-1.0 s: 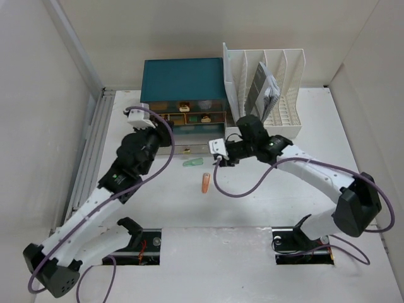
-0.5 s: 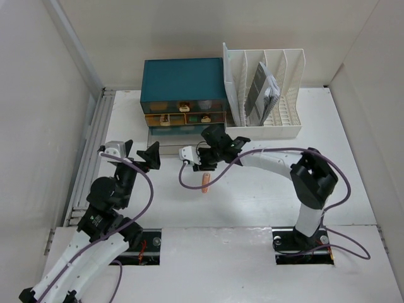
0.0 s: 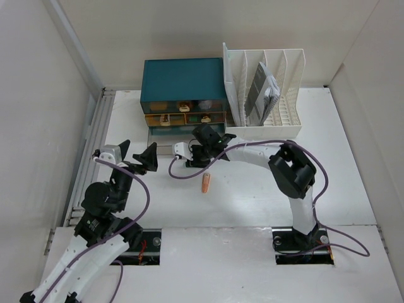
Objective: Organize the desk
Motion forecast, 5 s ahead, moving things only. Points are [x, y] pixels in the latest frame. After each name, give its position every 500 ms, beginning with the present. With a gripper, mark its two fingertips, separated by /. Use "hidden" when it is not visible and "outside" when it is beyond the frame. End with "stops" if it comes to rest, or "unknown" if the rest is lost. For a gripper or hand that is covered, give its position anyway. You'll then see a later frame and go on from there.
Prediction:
robot's right gripper: [194, 167]/[194, 158] [194, 169]/[194, 160] [194, 174]/[193, 168] [197, 172]/[195, 167] [201, 132]/[202, 126] [212, 127]/[214, 122] [206, 137]/[209, 127] [214, 176]/[207, 167] [209, 185]/[202, 176] [208, 182]/[202, 173] [208, 185]/[203, 177]

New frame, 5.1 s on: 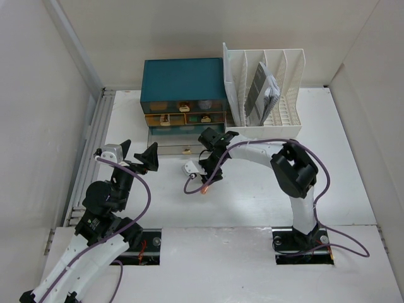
orange highlighter: [207, 184] [203, 182] [201, 182] hidden hidden [201, 143] [201, 143] hidden hidden hidden hidden
wide translucent drawer with gold knob: [187, 141] [187, 141] [187, 141] [187, 141] [187, 141] [187, 141] [187, 140] [187, 133] [187, 126] stops
robot's right gripper: [208, 185]/[202, 177] [207, 186]/[202, 179] [202, 183]/[200, 178] [194, 139]/[195, 134] [200, 137]/[204, 126] [196, 140]/[196, 140] [202, 156]/[202, 156] [207, 141]/[207, 141] [210, 130]/[210, 130] [208, 136]/[208, 136] [200, 143]/[202, 120]

